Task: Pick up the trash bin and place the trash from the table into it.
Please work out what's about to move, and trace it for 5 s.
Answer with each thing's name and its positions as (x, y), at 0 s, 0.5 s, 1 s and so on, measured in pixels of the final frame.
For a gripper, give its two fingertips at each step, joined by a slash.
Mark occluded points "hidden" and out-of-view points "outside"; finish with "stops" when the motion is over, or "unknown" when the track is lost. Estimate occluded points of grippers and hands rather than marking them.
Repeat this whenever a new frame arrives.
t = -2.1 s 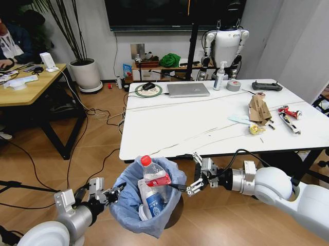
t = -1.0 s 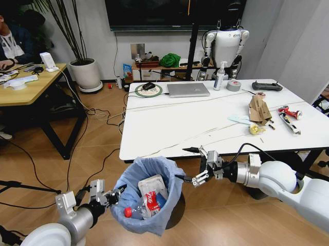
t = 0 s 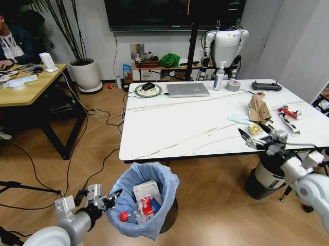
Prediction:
trash bin with blue liner: (144, 200) (142, 204) (140, 207) (138, 210) stops
clear cola bottle with red cap: (141, 211) (140, 216) (138, 220) (136, 223) (135, 224) (136, 223) stops
yellow snack wrapper: (256, 129) (256, 129) (253, 129) (247, 130) (237, 130) (220, 130) (202, 130) (193, 129) stops
light blue face mask: (241, 119) (241, 119) (238, 120) (233, 120) (224, 120) (209, 120) (193, 120) (185, 120) stops
torn brown cardboard piece: (260, 110) (260, 110) (257, 110) (251, 110) (242, 110) (226, 110) (210, 110) (202, 110) stops
robot's left gripper: (121, 191)/(121, 191) (120, 194)/(120, 194) (116, 203)/(116, 203) (112, 207)/(112, 207) (112, 205)/(112, 205) stops
robot's right gripper: (257, 124)/(241, 130) (270, 149)/(252, 155) (261, 167)/(244, 173) (258, 171)/(242, 177) (257, 173)/(241, 179) (257, 173)/(241, 180) (257, 172)/(241, 179) (255, 171)/(238, 178) (258, 141)/(240, 145) (226, 127)/(212, 135) (203, 125)/(191, 132)

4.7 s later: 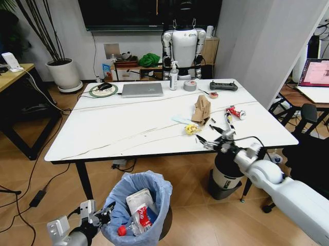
trash bin with blue liner: (138, 209) (137, 207) (138, 204) (138, 204) (138, 204) (139, 203) (139, 199) (139, 193) (140, 192) stops
clear cola bottle with red cap: (137, 222) (136, 220) (137, 216) (137, 216) (137, 216) (138, 215) (139, 211) (139, 205) (139, 203) stops
yellow snack wrapper: (192, 129) (192, 129) (192, 129) (191, 126) (190, 123) (190, 120) (188, 117) (184, 112) (156, 120) (126, 156) (131, 158)
robot's left gripper: (114, 204)/(114, 204) (114, 202)/(114, 202) (115, 199)/(115, 199) (115, 199)/(115, 199) (115, 199)/(115, 199) (116, 197)/(116, 197) (116, 195)/(116, 195) (116, 189)/(116, 189) (116, 188)/(116, 188) stops
robot's right gripper: (213, 128)/(200, 136) (202, 125)/(190, 132) (198, 128)/(186, 135) (196, 128)/(188, 133) (192, 128)/(191, 129) (192, 127)/(191, 127) (190, 124)/(190, 124) (186, 120)/(185, 120) (160, 129)/(160, 130) (136, 161)/(136, 161) (137, 166)/(137, 166)

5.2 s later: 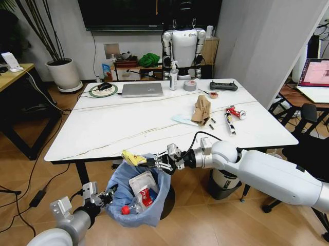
yellow snack wrapper: (134, 158) (134, 162) (135, 180) (135, 185) stops
light blue face mask: (184, 120) (184, 120) (184, 120) (184, 120) (184, 120) (184, 120) (184, 120) (184, 120) (184, 120) (183, 120) (173, 117)
robot's right gripper: (141, 165)/(141, 165) (143, 165)/(143, 167) (145, 160)/(146, 172) (156, 129)/(151, 144) (181, 110)/(170, 121) (187, 112)/(177, 122) (184, 114)/(175, 123) (187, 117)/(177, 126) (185, 118)/(177, 126) (185, 120)/(181, 124) (177, 120)/(177, 120)

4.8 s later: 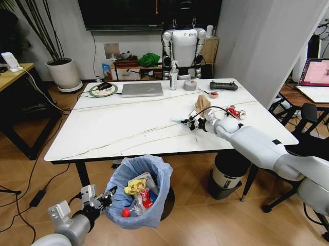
trash bin with blue liner: (140, 192) (140, 193) (140, 192) (140, 191) (140, 191) (140, 190) (139, 191) (139, 191) (137, 193) (138, 192) (134, 197)
yellow snack wrapper: (136, 187) (136, 188) (136, 187) (136, 186) (136, 186) (136, 186) (135, 187) (134, 186) (131, 189) (133, 188) (129, 193)
light blue face mask: (182, 119) (159, 114) (134, 127) (128, 152) (128, 175) (130, 177) (133, 173) (140, 184) (138, 187) (139, 186) (136, 190)
robot's left gripper: (116, 188)/(116, 188) (116, 189)/(116, 189) (116, 188)/(117, 188) (116, 187)/(116, 187) (116, 186)/(116, 186) (116, 187)/(116, 187) (116, 188)/(116, 188) (116, 187)/(116, 187) (113, 190)/(113, 190) (115, 187)/(115, 187) (112, 193)/(112, 193)
robot's right gripper: (183, 122)/(183, 122) (159, 115)/(159, 115) (135, 123)/(135, 123) (132, 161)/(132, 161) (133, 183)/(133, 183) (136, 178)/(137, 183) (138, 169)/(143, 186) (143, 163)/(149, 185) (153, 127)/(151, 146) (198, 97)/(186, 107) (221, 108)/(206, 110)

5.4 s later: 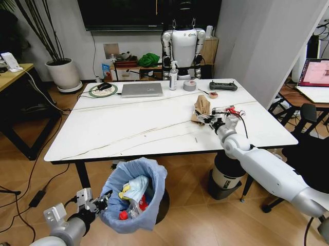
trash bin with blue liner: (134, 195) (134, 194) (134, 191) (134, 189) (134, 189) (133, 189) stops
clear cola bottle with red cap: (136, 208) (136, 206) (136, 204) (136, 202) (136, 201) (135, 201) (134, 201) (134, 201) (135, 200) stops
yellow snack wrapper: (129, 191) (129, 190) (129, 187) (129, 185) (129, 185) (129, 185) stops
light blue face mask: (136, 189) (136, 188) (136, 185) (136, 183) (136, 183) (135, 183) (135, 183) stops
torn brown cardboard piece: (202, 110) (202, 110) (200, 110) (193, 108) (184, 103) (161, 111) (139, 118) (122, 141) (117, 156) (119, 158) (126, 160)
robot's left gripper: (111, 192)/(111, 192) (111, 190)/(111, 190) (111, 187)/(111, 187) (111, 185)/(111, 185) (111, 185)/(112, 185) (112, 188)/(112, 188) (110, 186)/(110, 186) stops
robot's right gripper: (211, 110)/(197, 111) (211, 114)/(196, 115) (206, 117)/(198, 117) (201, 115)/(200, 115) (196, 105)/(196, 105) (186, 95)/(186, 95) (163, 112)/(163, 112) (150, 143)/(150, 143) (142, 150)/(142, 151) (147, 149)/(147, 149) (147, 146)/(147, 146)

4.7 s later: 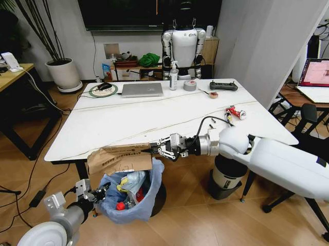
clear cola bottle with red cap: (133, 199) (133, 198) (133, 196) (133, 195) (134, 194) (135, 193) (135, 192) (133, 192) (133, 195) stops
torn brown cardboard piece: (120, 159) (130, 161) (140, 162) (140, 161) (135, 164) (136, 160) (130, 163) (127, 166) (127, 168) stops
robot's left gripper: (109, 184)/(109, 184) (109, 183)/(109, 183) (109, 182)/(109, 182) (109, 180)/(109, 180) (111, 180)/(111, 180) (111, 179)/(111, 179) (111, 178)/(111, 178) (110, 179)/(110, 179) (108, 181)/(108, 181) stops
robot's right gripper: (144, 150)/(144, 150) (150, 145)/(150, 145) (158, 145)/(158, 145) (155, 146)/(155, 146) (150, 148)/(151, 148) (145, 146)/(150, 156) (144, 141)/(155, 163) (148, 128)/(155, 152) (203, 92)/(191, 106) (213, 108)/(199, 110) (214, 123)/(200, 125)

